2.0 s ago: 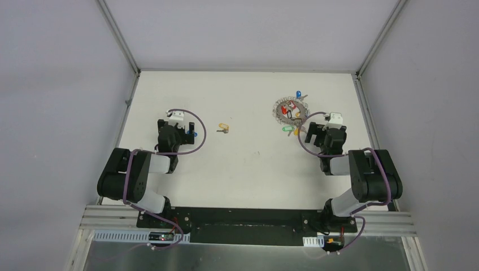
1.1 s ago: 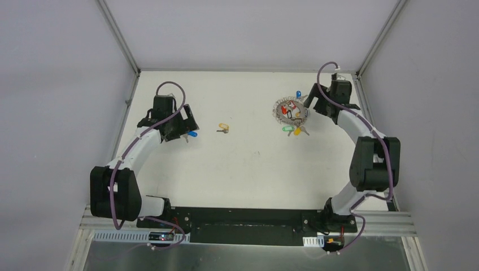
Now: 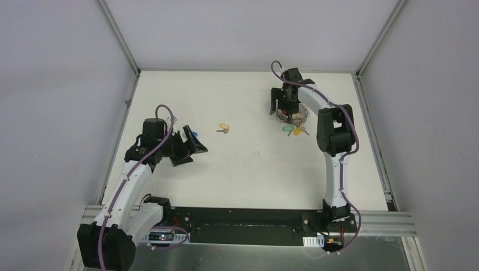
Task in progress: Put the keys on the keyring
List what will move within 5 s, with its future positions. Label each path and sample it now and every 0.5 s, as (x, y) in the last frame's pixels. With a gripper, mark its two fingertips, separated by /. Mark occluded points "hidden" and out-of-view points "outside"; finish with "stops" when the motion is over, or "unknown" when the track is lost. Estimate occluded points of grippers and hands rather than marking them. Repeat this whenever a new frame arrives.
large metal keyring disc with tagged keys: (290, 112) (270, 139) (249, 166) (249, 166) (251, 166) (254, 163) (254, 163) (254, 163) (250, 170) stops
robot's left gripper: (194, 157)/(207, 148) (192, 153)/(207, 143) (203, 160)/(215, 149) (221, 175)/(232, 165) (236, 169)/(242, 165) (237, 159)/(244, 155) (224, 171)/(232, 166) (222, 179)/(229, 173) (222, 181)/(229, 175) (230, 175)/(235, 172) (234, 165)/(238, 163)
robot's right gripper: (271, 114)/(286, 115) (251, 142)/(264, 144) (244, 140)/(257, 143) (263, 156)/(274, 160) (269, 179)/(274, 181) (257, 188)/(260, 189) (269, 157)/(278, 160) (269, 169)/(272, 170) (257, 177)/(264, 180) (263, 164)/(268, 166) (261, 188)/(264, 190)

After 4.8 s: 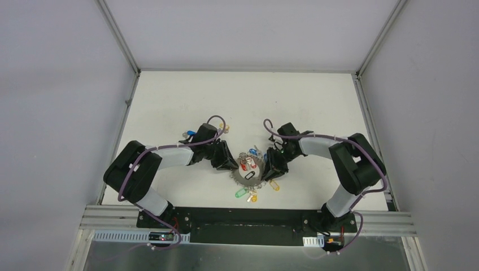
large metal keyring disc with tagged keys: (249, 170) (250, 177) (250, 180) (250, 180) (250, 180) (250, 180) (250, 180) (249, 179) (243, 173) (236, 171) (241, 174)
robot's left gripper: (236, 167)/(239, 165) (217, 164)/(229, 160) (206, 177)/(218, 174) (208, 180)/(221, 177) (213, 178)/(225, 173) (212, 178)/(223, 172) (211, 180)/(222, 173) (210, 181)/(221, 175) (208, 163)/(220, 160) (210, 143)/(220, 153) (231, 142)/(234, 153)
robot's right gripper: (262, 179)/(265, 180) (258, 178)/(268, 181) (265, 167)/(280, 171) (264, 162)/(278, 164) (249, 158)/(259, 157) (236, 162)/(241, 160) (240, 163)/(241, 163) (241, 163)/(241, 163) (237, 154)/(237, 154) (245, 158)/(245, 158) (251, 161)/(251, 161)

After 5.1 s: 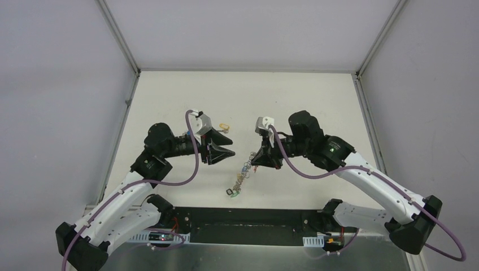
robot's left gripper: (233, 142)/(235, 151) (240, 146)/(242, 153) (242, 150)/(244, 157) (246, 161)/(247, 168) (242, 158)/(243, 165) (247, 157)/(248, 163) (250, 160)/(250, 160) (250, 160)/(251, 162) (250, 162)/(250, 162) (239, 161)/(239, 161) (239, 161)/(239, 161)
robot's right gripper: (251, 162)/(251, 162) (249, 159)/(249, 159) (249, 159)/(249, 159) (249, 159)/(249, 159) (250, 158)/(250, 158) (250, 158)/(250, 158) (249, 158)/(249, 158) (249, 159)/(249, 159) (248, 159)/(252, 145) (255, 158)/(261, 133) (255, 161)/(261, 136)

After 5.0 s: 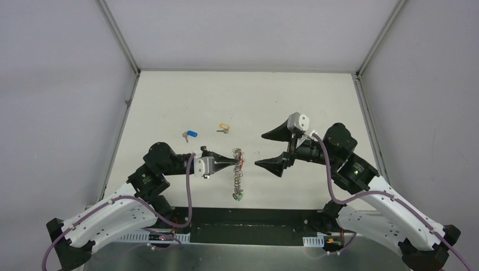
large metal keyring disc with tagged keys: (238, 174) (247, 169) (240, 156) (210, 156) (209, 166) (199, 170) (201, 169) (203, 170) (209, 173) (227, 173) (235, 170)
key with yellow tag: (223, 129) (223, 129) (223, 129) (223, 129) (223, 129) (223, 129) (223, 129) (226, 130) (248, 150) (275, 175) (278, 180)
robot's left gripper: (239, 161)/(239, 161) (248, 154)/(248, 155) (242, 138)/(242, 138) (207, 142)/(207, 142) (202, 153)/(202, 153) (197, 155)/(197, 155) (197, 157)/(197, 157) (197, 157)/(197, 157) (205, 160)/(205, 160) (230, 162)/(230, 162) (233, 157)/(233, 157)
robot's right gripper: (255, 161)/(261, 136) (254, 163)/(261, 139) (249, 152)/(262, 136) (251, 124)/(269, 123) (233, 119)/(247, 125) (228, 128)/(233, 130) (226, 127)/(230, 130) (229, 130)/(229, 130) (251, 145)/(251, 145) (283, 171)/(283, 171) (279, 178)/(284, 177)

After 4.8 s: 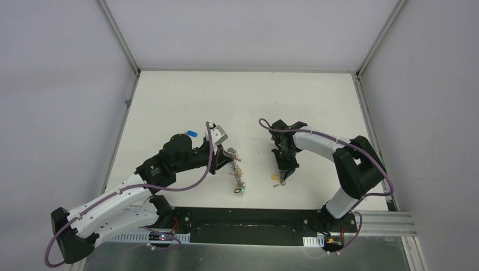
key with yellow tag: (278, 180) (278, 180) (278, 180) (278, 180) (278, 180) (278, 180) (278, 180) (280, 159) (278, 153) (278, 158) (269, 166)
robot's right gripper: (282, 179)/(284, 178) (277, 174)/(286, 173) (283, 177)/(288, 177) (284, 175)/(286, 175) (282, 176)/(284, 176) (282, 178)/(283, 178) (284, 180)/(284, 180) (282, 151)/(282, 151) (283, 149)/(283, 149) (281, 152)/(281, 152) (270, 162)/(270, 162)

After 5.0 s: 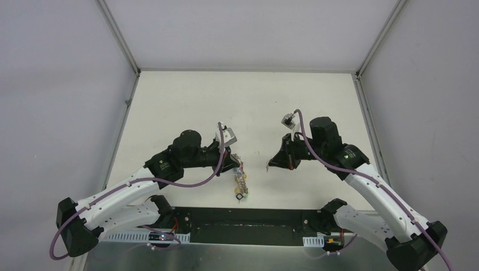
key with yellow tag: (268, 167) (260, 170) (257, 173) (253, 175) (251, 177) (250, 179) (251, 178) (250, 179) (250, 179) (250, 180) (252, 175)
robot's right gripper: (269, 163)/(269, 163) (264, 164)/(264, 164) (259, 166)/(259, 166) (253, 169)/(253, 169) (250, 170)/(250, 170) (250, 169)/(250, 169) (251, 168)/(251, 168) (252, 170)/(252, 170) (251, 171)/(251, 171) (253, 176)/(255, 173) (261, 170)/(268, 153)

